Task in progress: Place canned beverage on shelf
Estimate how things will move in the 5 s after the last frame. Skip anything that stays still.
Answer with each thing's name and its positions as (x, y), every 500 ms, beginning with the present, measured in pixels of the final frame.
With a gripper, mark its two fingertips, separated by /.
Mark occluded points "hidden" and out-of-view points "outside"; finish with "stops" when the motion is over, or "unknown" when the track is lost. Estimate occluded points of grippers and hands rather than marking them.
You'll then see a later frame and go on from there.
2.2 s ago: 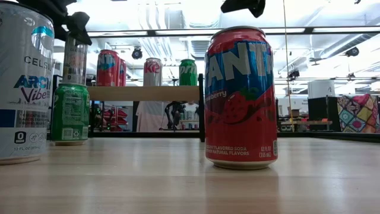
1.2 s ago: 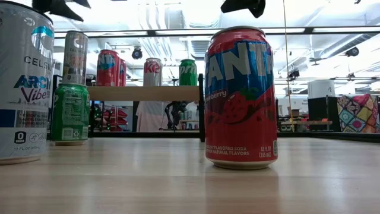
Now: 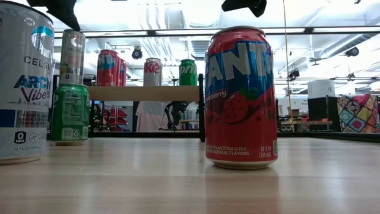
robot's left gripper: (79, 32)/(79, 32) (80, 11)/(80, 11) (69, 22)/(69, 22) (77, 31)/(77, 31) (74, 28)/(74, 28) (78, 32)/(78, 32) (97, 4)/(97, 4) outside outside (58, 15)/(58, 15) (62, 28)/(62, 28)
robot's right gripper: (222, 10)/(222, 10) (222, 8)/(222, 8) (223, 9)/(223, 9) (223, 8)/(223, 8) (224, 5)/(224, 5) (224, 5)/(224, 5) outside outside outside stops

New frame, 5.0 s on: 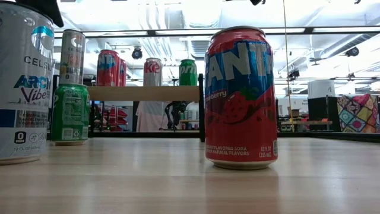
robot's left gripper: (62, 28)/(62, 28) (63, 31)/(63, 31) (64, 31)/(64, 31) (64, 31)/(64, 31) (68, 33)/(68, 33) (67, 32)/(67, 32) (66, 38)/(66, 38) (66, 44)/(66, 44) (77, 24)/(77, 24) (84, 24)/(84, 24) (89, 35)/(89, 35)

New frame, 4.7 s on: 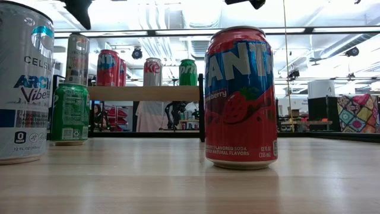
robot's left gripper: (88, 30)/(88, 30) (89, 37)/(89, 37) (87, 37)/(87, 37) (87, 39)/(87, 39) (87, 39)/(87, 39) (85, 36)/(85, 36) (84, 33)/(84, 33) (101, 27)/(101, 27) (131, 0)/(131, 0) outside outside
robot's right gripper: (225, 3)/(225, 3) (225, 3)/(225, 3) (225, 3)/(225, 3) (226, 5)/(226, 5) (226, 5)/(226, 5) (226, 5)/(226, 5) (226, 5)/(226, 5) (221, 1)/(221, 1) (217, 16)/(217, 16) (217, 23)/(217, 23) (215, 40)/(215, 40)

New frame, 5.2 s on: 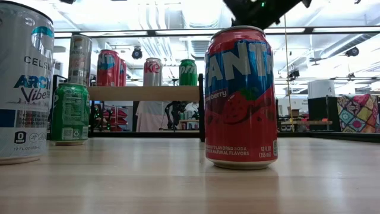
robot's right gripper: (219, 51)/(219, 51) (231, 74)/(231, 74) (234, 78)/(234, 78) (234, 78)/(234, 78) (224, 73)/(224, 73) (224, 73)/(225, 73) (216, 71)/(230, 75) (214, 69)/(232, 76) (215, 81)/(234, 85) (218, 94)/(237, 96) (222, 95)/(242, 96)

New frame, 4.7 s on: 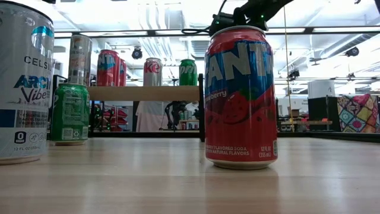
silver Diet Coke can: hidden hidden hidden hidden hidden hidden (214, 49) (197, 51) (180, 53) (177, 57) (177, 61)
robot's right gripper: (218, 95)/(237, 96) (223, 96)/(243, 96) (224, 99)/(244, 99) (223, 108)/(243, 109) (226, 116)/(242, 117) (226, 97)/(242, 99) (208, 42)/(223, 47) (176, 33)/(190, 38) (170, 47)/(186, 51) (170, 59)/(185, 63) (169, 61)/(186, 65)

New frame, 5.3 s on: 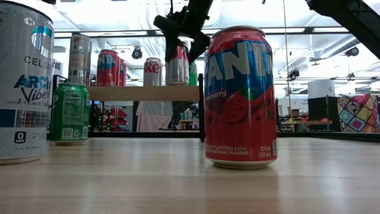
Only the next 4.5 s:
silver Diet Coke can: (177, 64) (176, 64) (176, 64) (176, 64) (176, 64) (176, 64) (176, 64) (176, 64) (169, 64) (161, 64)
robot's right gripper: (169, 61)/(186, 65) (166, 60)/(185, 65) (168, 42)/(186, 50) (178, 27)/(191, 33) (189, 51)/(191, 51) (188, 51)/(188, 51) (193, 63)/(193, 63) (190, 64)/(190, 64) (183, 69)/(183, 69) (172, 67)/(172, 67)

